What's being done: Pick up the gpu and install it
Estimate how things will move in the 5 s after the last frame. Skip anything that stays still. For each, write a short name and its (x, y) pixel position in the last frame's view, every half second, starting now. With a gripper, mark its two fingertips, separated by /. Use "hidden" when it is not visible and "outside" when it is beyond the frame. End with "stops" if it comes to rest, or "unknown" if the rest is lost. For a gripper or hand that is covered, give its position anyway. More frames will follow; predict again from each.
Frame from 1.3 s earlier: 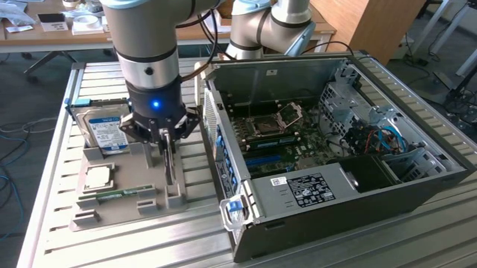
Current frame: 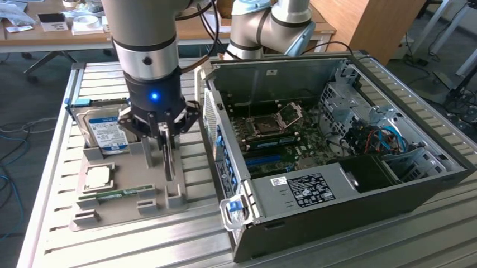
graphics card: (167, 151) (167, 149) (166, 147) (166, 145) (166, 143) (166, 142) (166, 140) (166, 139) (165, 136) (164, 131) (163, 125)
black two-finger gripper: (161, 150)/(173, 149) (161, 148)/(173, 147) (160, 146)/(172, 145) (160, 144)/(172, 143) (159, 142)/(172, 141) (159, 141)/(172, 139) (159, 139)/(172, 138) (159, 138)/(172, 136) (158, 135)/(171, 134) (158, 131)/(171, 129) (157, 126)/(170, 125)

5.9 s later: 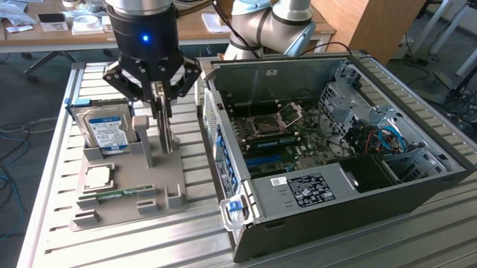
graphics card: (162, 117) (161, 114) (161, 111) (161, 108) (160, 104) (160, 100) (160, 97) (159, 95) stops
black two-finger gripper: (155, 118)/(169, 116) (155, 115)/(169, 113) (154, 112)/(168, 111) (154, 109)/(168, 108) (154, 106)/(168, 104) (153, 103)/(168, 101) (152, 99)/(168, 98) (152, 97)/(167, 95) stops

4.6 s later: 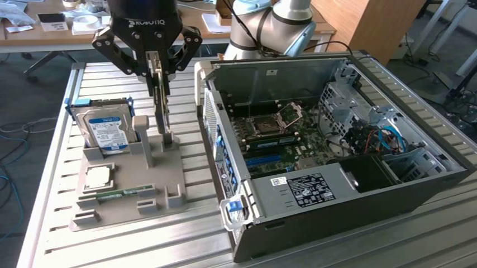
graphics card: (159, 93) (159, 92) (159, 91) (159, 91) (159, 91) (160, 90) (165, 90) (172, 89) (181, 89) (189, 88) (197, 87)
black two-finger gripper: (151, 95)/(167, 94) (151, 94)/(167, 93) (151, 94)/(167, 92) (151, 93)/(167, 92) (151, 93)/(167, 92) (153, 93)/(169, 92) (157, 93)/(173, 91) (165, 92)/(180, 91) (174, 91)/(188, 91) (182, 91)/(196, 90) (189, 90)/(204, 89)

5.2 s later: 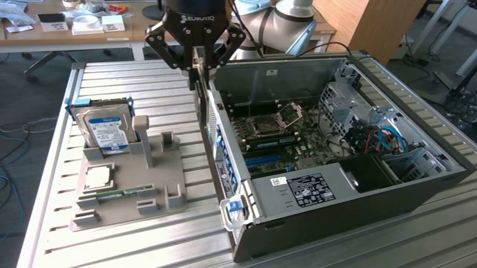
graphics card: (200, 87) (207, 87) (214, 86) (221, 86) (229, 85) (236, 85) (244, 84) (252, 84) (259, 83) (265, 83) (268, 82)
black two-finger gripper: (192, 89)/(207, 89) (199, 89)/(214, 88) (206, 89)/(220, 88) (213, 88)/(227, 87) (220, 87)/(234, 86) (229, 86)/(242, 85) (237, 86)/(250, 85) (245, 85)/(258, 84) (252, 85)/(265, 84) (259, 84)/(271, 83) (262, 83)/(274, 83)

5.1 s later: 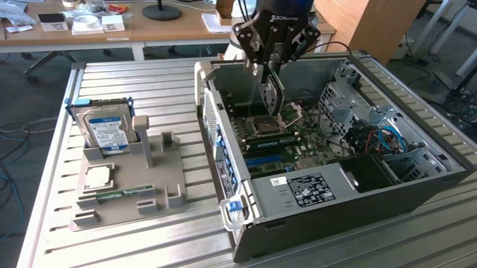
graphics card: (269, 82) (273, 82) (276, 81) (276, 81) (277, 81) (283, 81) (289, 80) (294, 80) (297, 79) (299, 79) (303, 78)
black two-finger gripper: (263, 83)/(275, 83) (268, 83)/(279, 82) (271, 83)/(283, 82) (271, 83)/(283, 82) (272, 83)/(284, 82) (278, 82)/(290, 81) (284, 82)/(295, 81) (289, 81)/(300, 80) (292, 81)/(304, 80) (295, 81)/(306, 80) (299, 80)/(309, 80)

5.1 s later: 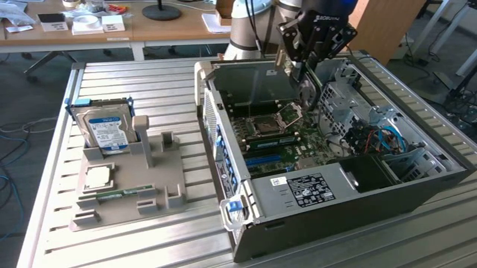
graphics card: (303, 78) (311, 77) (318, 77) (326, 76) (331, 75) (333, 75) (335, 75) (337, 74) (340, 74) stops
black two-finger gripper: (300, 80)/(310, 80) (307, 80)/(318, 79) (315, 80)/(325, 78) (323, 79)/(333, 78) (329, 79)/(338, 77) (331, 79)/(341, 77) (333, 78)/(343, 77) (335, 78)/(345, 77) (338, 77)/(348, 77) (341, 77)/(350, 76) (342, 77)/(351, 76)

